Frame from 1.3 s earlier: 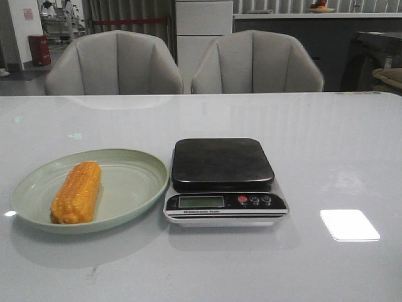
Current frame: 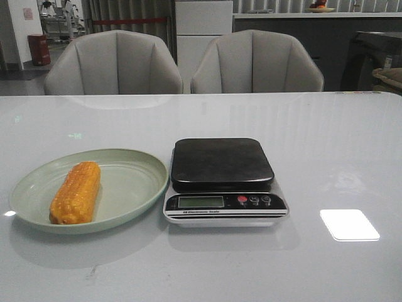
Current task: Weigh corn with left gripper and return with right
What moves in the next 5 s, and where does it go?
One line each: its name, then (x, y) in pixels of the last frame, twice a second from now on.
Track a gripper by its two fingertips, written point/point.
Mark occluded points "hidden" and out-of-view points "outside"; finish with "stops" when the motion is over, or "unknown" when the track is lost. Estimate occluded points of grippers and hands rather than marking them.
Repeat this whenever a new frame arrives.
orange corn cob: (77, 193) (77, 193) (77, 193) (77, 193) (77, 193) (77, 193) (112, 169) (168, 132) (206, 129) (215, 150) (217, 153)
robot's left gripper: outside outside outside outside outside/(35, 125) (57, 175)/(99, 173) (83, 215)/(112, 215) (155, 149)/(176, 148) (213, 144)/(235, 140) (213, 167)/(256, 160) (193, 98)/(232, 92)

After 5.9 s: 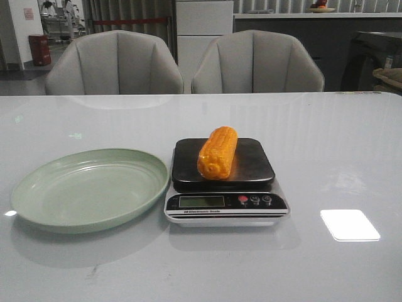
orange corn cob: (217, 153) (217, 153) (217, 153) (217, 153) (217, 153) (217, 153) (217, 153) (143, 129) (114, 158) (86, 189) (83, 191)
robot's right gripper: outside outside outside outside (283, 51)/(334, 61) (197, 100)/(244, 111) (190, 167)/(235, 173) (128, 151)/(165, 157) (58, 197)/(101, 202) (78, 135)/(126, 142) (170, 76)/(216, 75)

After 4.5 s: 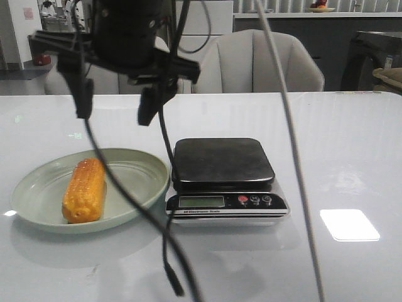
robot's right gripper: (85, 129)/(133, 135) (174, 75)/(221, 73) (284, 47)/(335, 48) outside outside outside outside outside outside outside outside

